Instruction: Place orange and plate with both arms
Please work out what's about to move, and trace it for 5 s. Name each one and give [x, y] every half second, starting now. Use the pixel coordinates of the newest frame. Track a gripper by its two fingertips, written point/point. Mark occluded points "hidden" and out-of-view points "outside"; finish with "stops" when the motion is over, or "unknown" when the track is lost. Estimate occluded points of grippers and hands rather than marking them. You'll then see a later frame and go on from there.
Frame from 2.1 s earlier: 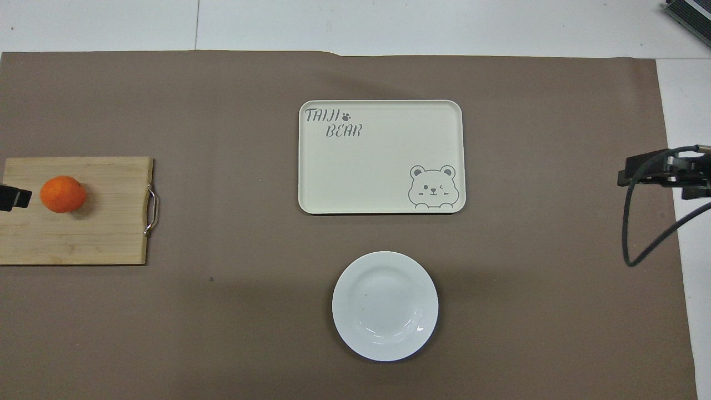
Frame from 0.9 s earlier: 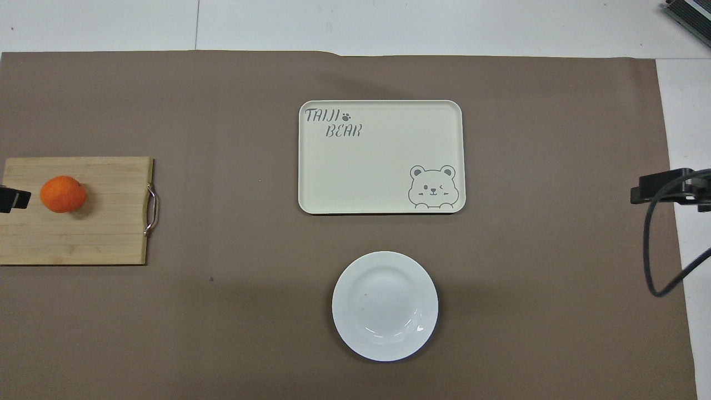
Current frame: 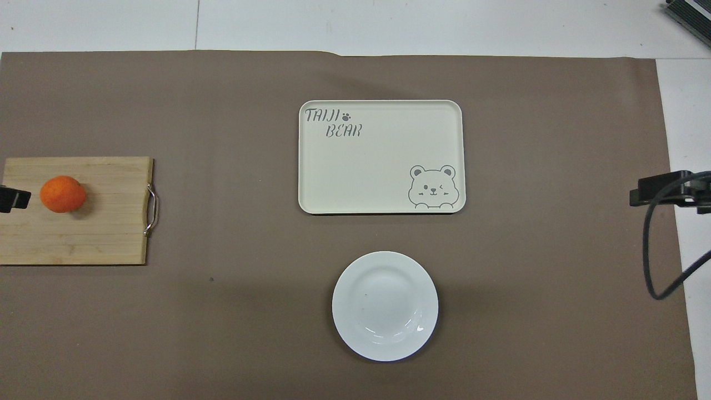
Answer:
orange: [63, 194] [63, 194] [63, 194] [63, 194] [63, 194] [63, 194] [63, 193] [82, 183] [136, 180] [241, 210] hidden
robot's left gripper: [18, 198]/outside [18, 198]/outside [18, 198]/outside [17, 174]/outside [49, 167]/outside [80, 182]/[39, 171] [79, 198]/[42, 188] [86, 181]/[50, 168] [178, 190]/[144, 174] [273, 217]/[240, 198] [359, 268]/[326, 248]
robot's right gripper: [699, 207]/[636, 199] [699, 207]/[636, 199] [698, 206]/[635, 199] [697, 206]/[634, 199] [696, 206]/[633, 199] [693, 208]/[630, 202] [693, 209]/[630, 204] [692, 210]/[629, 205] [687, 211]/[625, 207] [653, 229]/[598, 224] [640, 231]/[590, 227]

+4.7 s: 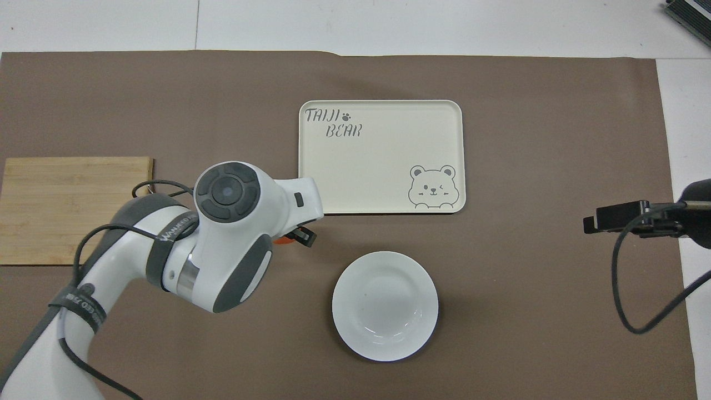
orange: [283, 226] hidden hidden hidden hidden [373, 291] stops
robot's left gripper: [302, 233]/[270, 214] [379, 287]/[346, 267] [398, 307]/[363, 287] [397, 304]/[360, 283] [354, 260]/[311, 243] [229, 204]/[178, 192] [99, 182]/[39, 173] [5, 192]/outside [20, 192]/outside [29, 205]/outside [26, 203]/outside
robot's right gripper: [642, 231]/[590, 226] [640, 231]/[590, 227] [643, 230]/[595, 228] [640, 230]/[590, 230] [568, 229]/[531, 229] [515, 233]/[486, 234] [485, 245]/[462, 244] [458, 253]/[439, 251] [449, 254]/[430, 252] [439, 265]/[420, 263] [427, 284]/[408, 282]

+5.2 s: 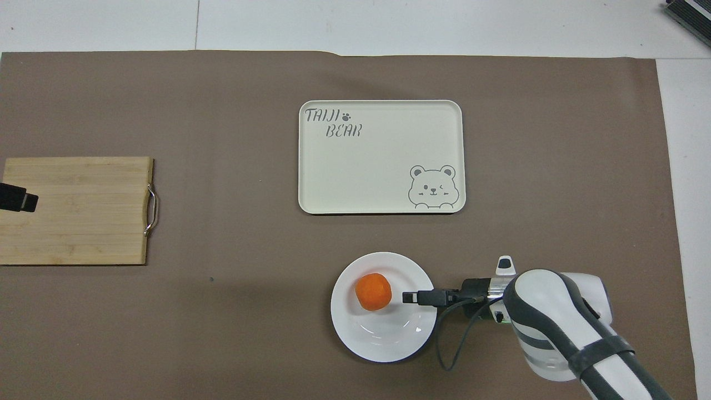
orange: [373, 291] [373, 291] [366, 292] [371, 295] [399, 281] [411, 247] [408, 220] [405, 188] [387, 168] [365, 155] [357, 147]
white round plate: [384, 307] [383, 307] [379, 307] [379, 297] [388, 266] [397, 231] [403, 202] [401, 171] [388, 156] [375, 155] [377, 160]
robot's right gripper: [423, 295]/[404, 295] [423, 309]/[405, 308] [411, 310]/[407, 310] [411, 300]/[410, 301] [424, 274]/[423, 274] [432, 236]/[431, 236] [438, 202]/[437, 202] [428, 169]/[427, 168] [408, 168]/[406, 167] stops

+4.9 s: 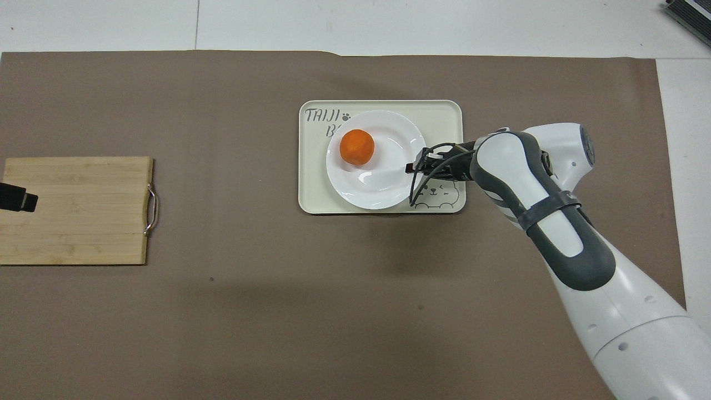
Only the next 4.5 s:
robot's left gripper: [26, 202]/outside [26, 202]/outside [26, 202]/outside [26, 203]/outside [49, 200]/outside [73, 187]/[7, 187] [62, 200]/outside stops
robot's right gripper: [411, 170]/[410, 169] [433, 167]/[416, 160] [478, 148]/[447, 143] [515, 151]/[477, 146] [549, 180]/[504, 170] [624, 196]/[571, 184] [691, 203]/[633, 189] outside/[668, 206] outside/[666, 209] outside/[660, 210]

